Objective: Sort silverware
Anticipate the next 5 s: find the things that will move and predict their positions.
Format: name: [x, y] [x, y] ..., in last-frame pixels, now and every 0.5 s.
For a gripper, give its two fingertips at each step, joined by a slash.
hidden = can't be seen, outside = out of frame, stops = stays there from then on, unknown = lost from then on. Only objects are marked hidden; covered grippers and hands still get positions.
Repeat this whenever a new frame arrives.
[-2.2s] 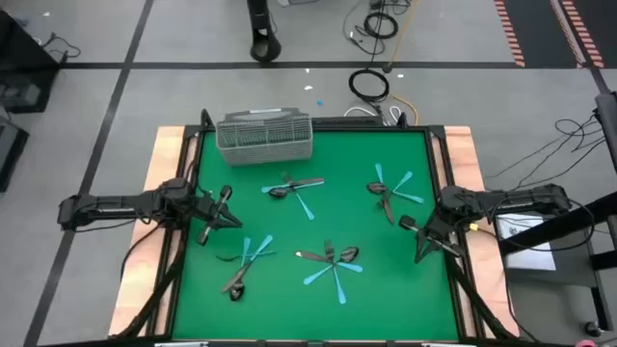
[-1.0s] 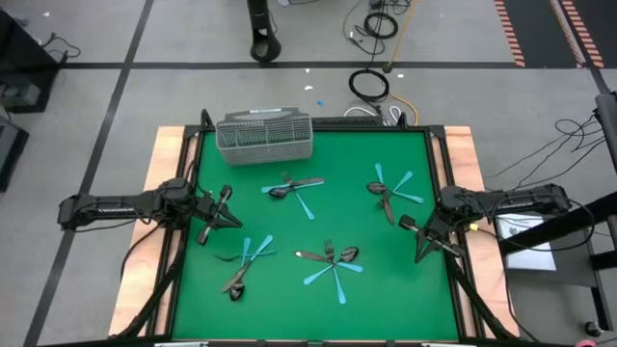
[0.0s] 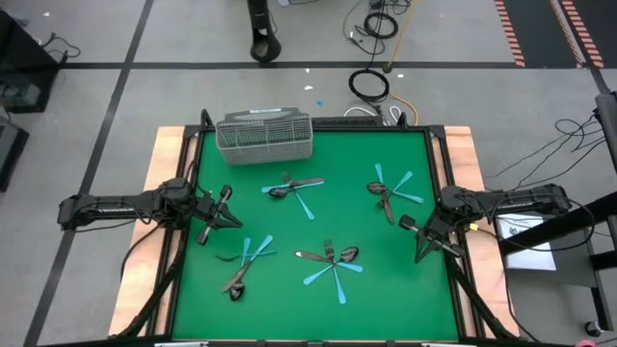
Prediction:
robot's left gripper: [243, 226]/[242, 227] [244, 221]/[244, 223] [246, 188]/[246, 190] [253, 193]/[253, 195] [262, 223]/[262, 224] [261, 262]/[261, 263] [245, 268]/[246, 270] [249, 262]/[253, 267] stops
robot's right gripper: [415, 264]/[415, 264] [398, 248]/[398, 248] [388, 194]/[388, 194] [385, 187]/[385, 187] [357, 204]/[356, 197] [341, 223]/[339, 215] [340, 238]/[338, 229] stops

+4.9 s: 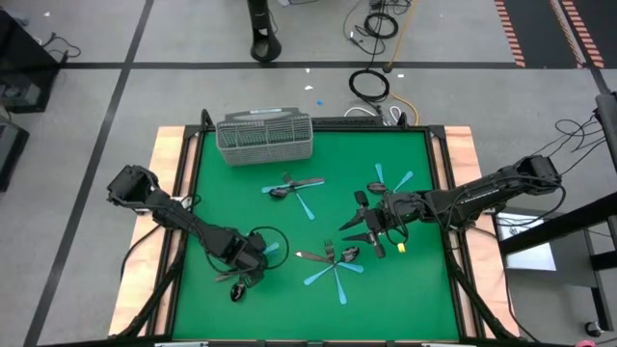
knife with blue handle: [247, 262] [253, 259] [280, 249] [267, 200] [249, 175] [237, 156] [245, 163] [255, 162] [264, 148] [261, 138] [274, 160]
fork with blue handle: [245, 255] [252, 248] [252, 242] stops
robot's left gripper: [250, 262]/[250, 264] [258, 259]/[259, 261] [286, 244]/[287, 246] [271, 194]/[272, 195] [231, 152]/[233, 153] [241, 155]/[243, 157] [239, 157]/[241, 158] [284, 159]/[284, 159] [261, 136]/[260, 136] [265, 136]/[264, 135] [274, 154]/[274, 154]
robot's right gripper: [341, 239]/[339, 231] [341, 239]/[339, 231] [342, 239]/[339, 231] [344, 243]/[342, 235] [344, 244]/[341, 235] [344, 244]/[342, 235] [345, 245]/[342, 237] [345, 245]/[342, 236] [343, 244]/[340, 235] [339, 237]/[337, 228] [329, 197]/[330, 188]

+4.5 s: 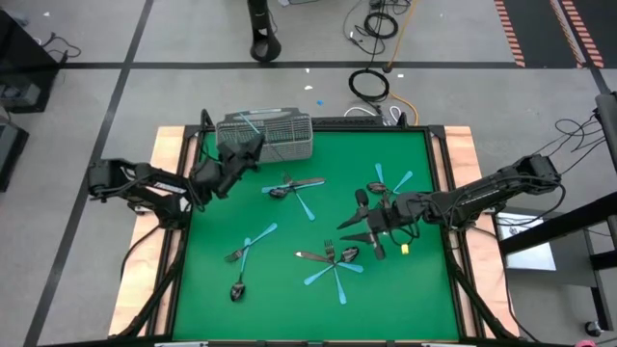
knife with blue handle: [261, 138] [274, 160] [287, 182] [277, 156] [239, 126] [224, 108] [219, 111] [227, 120] [234, 129] [238, 134] [238, 134]
robot's left gripper: [265, 136]/[264, 135] [274, 154]/[274, 154] [292, 187]/[292, 187] [279, 157]/[279, 158] [241, 112]/[243, 114] [227, 108]/[226, 109] [224, 109]/[222, 111] [237, 121]/[235, 122] [243, 124]/[236, 130] [245, 120]/[236, 127] [243, 131]/[241, 141]
robot's right gripper: [339, 237]/[337, 228] [329, 197]/[330, 188] [318, 206]/[317, 203] [318, 193]/[318, 188] [318, 193]/[318, 188] [318, 189]/[319, 184] [318, 189]/[319, 184] [318, 189]/[319, 184] [319, 186]/[319, 180] [320, 189]/[320, 184] [323, 194]/[325, 188]

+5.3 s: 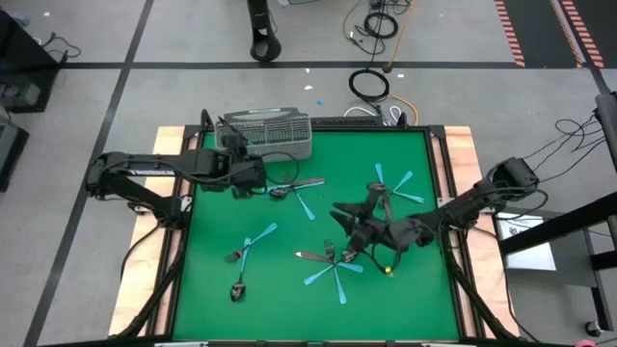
robot's left gripper: [249, 154]/[251, 166] [273, 207]/[275, 221] [307, 249]/[306, 261] [323, 251]/[321, 263] [324, 256]/[323, 266] [326, 253]/[324, 263] [321, 255]/[320, 263] [324, 256]/[324, 256] [325, 253]/[325, 253] stops
robot's right gripper: [331, 212]/[333, 205] [338, 241]/[340, 232] [355, 266]/[355, 258] [364, 279]/[363, 271] [362, 275]/[362, 267] [362, 275]/[361, 267] [362, 275]/[361, 267] [362, 275]/[361, 267] [362, 269]/[362, 261] [360, 264]/[361, 257] [358, 263]/[360, 257]

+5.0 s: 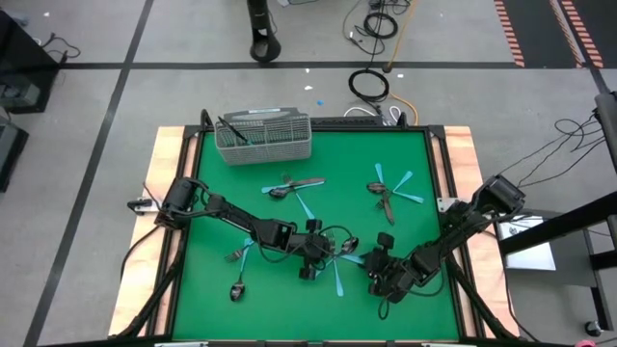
robot's left gripper: [326, 251]/[325, 257] [325, 250]/[324, 255] [322, 251]/[321, 256] [322, 248]/[320, 259] [323, 246]/[320, 260] [321, 246]/[319, 260] [317, 243]/[314, 256] [302, 239]/[300, 252] [300, 235]/[300, 243] [308, 235]/[308, 243] [309, 235]/[309, 243]
robot's right gripper: [358, 263]/[360, 257] [359, 261]/[359, 261] [358, 261]/[358, 261] [358, 264]/[358, 264] [356, 270]/[358, 259] [359, 268]/[360, 264] [358, 267]/[358, 267] [359, 268]/[359, 268] [359, 268]/[359, 268] [361, 270]/[361, 270] [364, 272]/[364, 272]

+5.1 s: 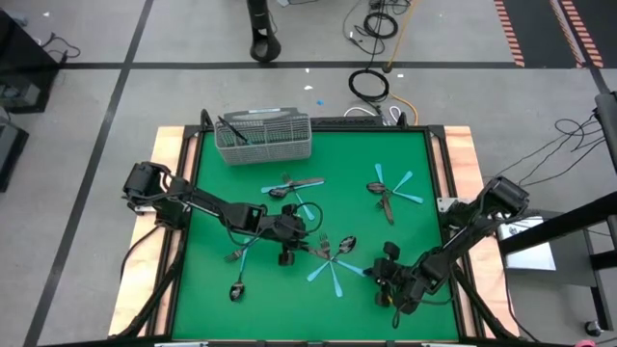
knife with blue handle: [335, 260] [334, 259] [331, 264] [324, 260] [318, 256] stops
robot's left gripper: [309, 235]/[309, 243] [313, 244]/[312, 252] [311, 249]/[309, 256] [313, 253]/[311, 260] [300, 206]/[301, 214] [273, 182]/[274, 188] [270, 178]/[271, 188] [280, 184]/[281, 195] [285, 182]/[287, 193] stops
robot's right gripper: [364, 272]/[364, 272] [366, 270]/[366, 270] [358, 281]/[358, 281] [349, 270]/[349, 270] stops

